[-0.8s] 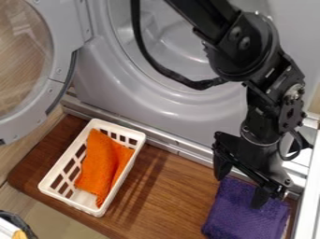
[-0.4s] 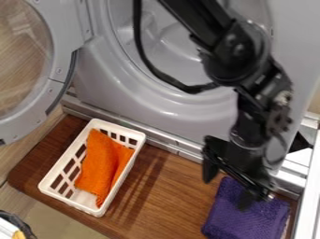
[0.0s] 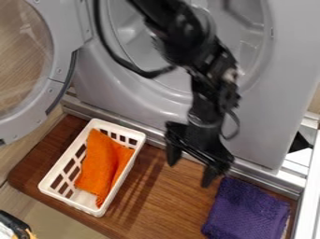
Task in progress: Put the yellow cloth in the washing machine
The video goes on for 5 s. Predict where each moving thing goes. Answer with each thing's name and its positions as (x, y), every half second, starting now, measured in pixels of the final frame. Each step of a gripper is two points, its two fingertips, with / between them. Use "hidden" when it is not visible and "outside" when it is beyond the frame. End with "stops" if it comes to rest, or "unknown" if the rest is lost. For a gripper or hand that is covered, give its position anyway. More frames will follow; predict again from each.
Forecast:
orange cloth: (103, 166) (103, 166) (103, 167) (104, 169) (104, 172) (104, 174) (109, 178) (116, 174) (134, 155) (165, 121) (195, 88)
white plastic basket: (93, 167) (93, 167) (94, 167) (96, 168) (98, 168) (98, 169) (101, 170) stops
black robot gripper: (171, 165)/(205, 187) (126, 158)/(162, 173) (98, 156)/(135, 166) (96, 161)/(131, 169) (94, 166)/(127, 173) (94, 170)/(122, 175) (101, 173)/(116, 177) (109, 168)/(120, 171) (128, 148)/(139, 151) (158, 115)/(168, 118) (185, 83)/(195, 85)

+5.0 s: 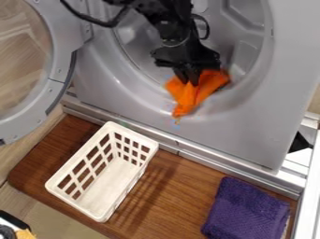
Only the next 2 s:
orange cloth: (195, 88) (193, 84) (189, 81) (184, 81) (181, 81)
black robot gripper: (185, 83)/(195, 85) (179, 79)/(200, 81) (173, 74)/(201, 77) (164, 70)/(195, 74) (159, 67)/(192, 72)

